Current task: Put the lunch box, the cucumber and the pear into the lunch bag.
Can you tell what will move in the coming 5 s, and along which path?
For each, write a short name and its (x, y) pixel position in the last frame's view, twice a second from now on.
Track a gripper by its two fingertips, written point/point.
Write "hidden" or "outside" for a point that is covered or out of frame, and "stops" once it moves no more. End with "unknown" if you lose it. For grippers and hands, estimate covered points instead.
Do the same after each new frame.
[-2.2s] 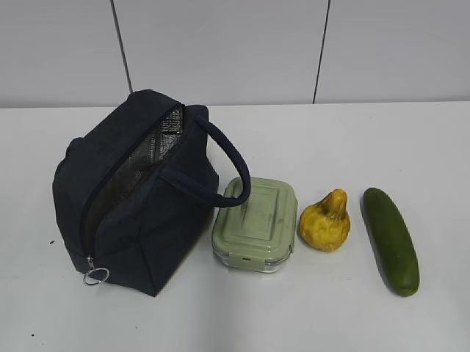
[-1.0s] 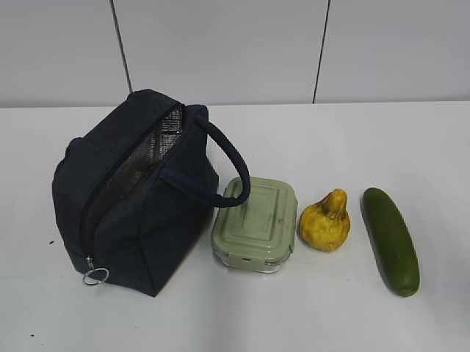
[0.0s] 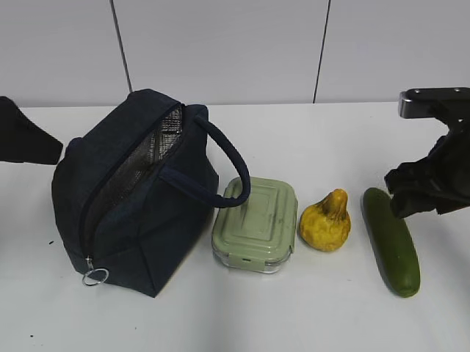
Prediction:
green cucumber: (391, 241) (391, 242) (391, 243) (395, 234) (343, 191) (169, 79) (144, 122) hidden hidden hidden hidden
robot's left gripper: (32, 154)/(56, 154) (59, 171)/(79, 171) (77, 173)/(84, 173) (80, 172)/(81, 172) (80, 169)/(80, 169) stops
robot's right gripper: (397, 212)/(435, 208) (377, 191)/(413, 189) (363, 207)/(396, 205) (368, 225)/(400, 222) (359, 147)/(382, 143) (142, 24)/(168, 31) (119, 108)/(142, 109) (140, 89)/(176, 86) (308, 116)/(342, 112) (330, 194)/(361, 188) (327, 202)/(332, 201)

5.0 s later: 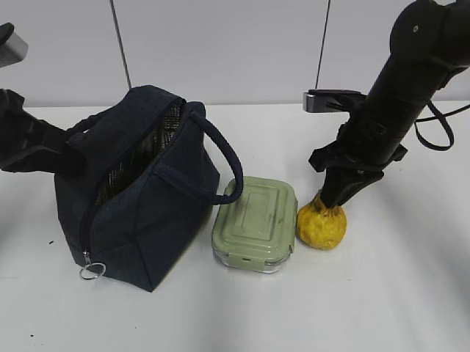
green-lidded lunch box: (255, 224) (255, 224) (255, 224) (255, 224) (255, 224) (255, 224) (261, 221) (270, 211) (280, 87) (170, 84) (160, 140)
yellow pear: (322, 221) (316, 151) (227, 166) (141, 180) hidden hidden hidden hidden hidden hidden hidden
robot's right gripper: (327, 202)/(332, 201) (327, 127)/(330, 126) (178, 57)/(182, 57) (149, 154)/(167, 148) (242, 103)/(269, 105) (278, 199)/(306, 215) (264, 209)/(285, 228) (288, 199)/(303, 209) (297, 63)/(311, 75) (152, 56)/(171, 69) (179, 136)/(197, 142)

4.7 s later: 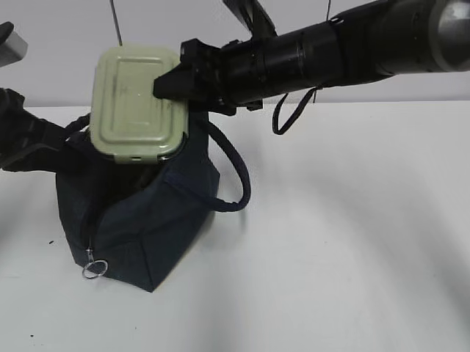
navy lunch bag: (140, 191) (147, 189) (146, 190) (144, 188) (146, 187) (161, 181) (177, 175) (209, 178) (232, 182) (234, 185) (234, 185)
green-lidded lunch box: (139, 104) (172, 160) (148, 183) (140, 187) (142, 187) (160, 183) (178, 179) (208, 182) (227, 185) stops
robot's left gripper: (83, 166)/(83, 166) (83, 164)/(83, 164) (84, 165)/(84, 165) (84, 166)/(84, 166) (84, 166)/(84, 166) (84, 166)/(84, 166) (117, 174)/(117, 174) (163, 140)/(163, 140) (180, 154)/(182, 153) (162, 119)/(180, 117) (112, 85)/(132, 90)
robot's right gripper: (159, 88)/(176, 98) (190, 150)/(209, 154) (149, 161)/(170, 167) (142, 130)/(174, 135) (198, 108)/(229, 111) (177, 186)/(191, 185) (217, 140)/(217, 140) (285, 122)/(285, 122) (281, 160)/(284, 159) (257, 105)/(287, 99) (300, 108)/(323, 93)

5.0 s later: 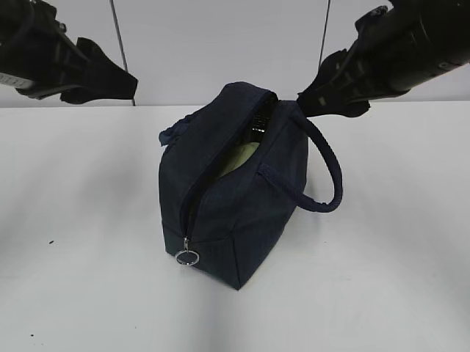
robot's left gripper: (112, 85)/(132, 90) (99, 108)/(120, 111) (100, 108)/(121, 110) (108, 124)/(128, 126) (114, 136)/(130, 138) (119, 132)/(135, 130) (122, 135)/(137, 133) stops
robot's right gripper: (300, 108)/(323, 93) (255, 169)/(278, 151) (259, 196)/(278, 179) (278, 228)/(296, 210) (241, 284)/(258, 259) (193, 298)/(209, 277) (187, 284)/(203, 268) (186, 273)/(203, 259) (171, 270)/(188, 257) (174, 279)/(190, 266) (176, 269)/(191, 259)

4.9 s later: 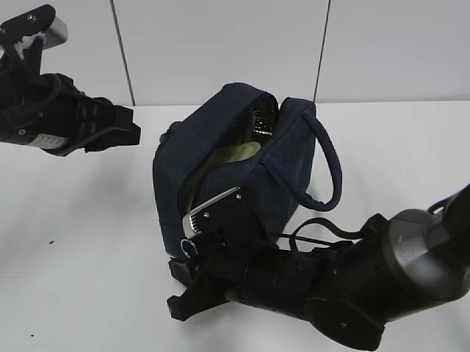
robot's left gripper: (123, 138)/(139, 136) (123, 138)/(139, 136) (123, 138)/(138, 136) (123, 138)/(138, 136) (123, 138)/(138, 136) (123, 138)/(138, 136) (123, 138)/(138, 136) (123, 138)/(138, 136) (123, 145)/(138, 145) (134, 169)/(146, 176) (148, 162)/(160, 176)
robot's right gripper: (175, 269)/(190, 258) (182, 271)/(196, 261) (182, 265)/(197, 255) (182, 262)/(197, 251) (185, 262)/(200, 252) (185, 261)/(200, 252) (185, 263)/(200, 253) (192, 256)/(192, 255) (206, 249)/(206, 249) (207, 203)/(208, 202) (205, 173)/(205, 173)

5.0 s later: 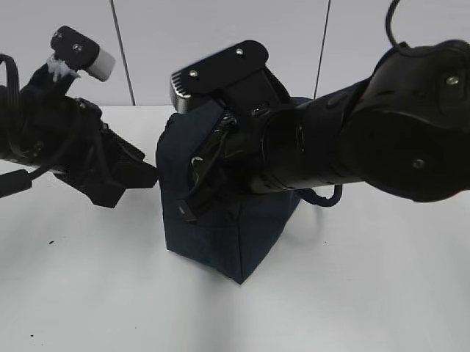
navy lunch bag: (236, 182) (236, 182) (237, 183) (237, 187) (227, 201) (212, 216) (211, 216) (213, 205) (215, 191) (218, 178) (221, 176)
robot's left gripper: (145, 163)/(156, 177) (174, 184)/(181, 191) (181, 193)/(181, 194) (183, 200)/(183, 201) (161, 228)/(161, 229) (132, 210)/(136, 214) (124, 117)/(144, 126) (211, 98)/(229, 102) (232, 117)/(234, 118) (229, 89)/(233, 90) (178, 113)/(198, 123)
robot's right gripper: (205, 173)/(205, 173) (204, 170)/(204, 170) (198, 144)/(199, 143) (232, 98)/(232, 98) (282, 90)/(282, 90) (289, 105)/(290, 105) (289, 105)/(289, 105) (287, 105)/(288, 105) (289, 105)/(290, 105) (313, 121)/(318, 121) (281, 100)/(313, 98)

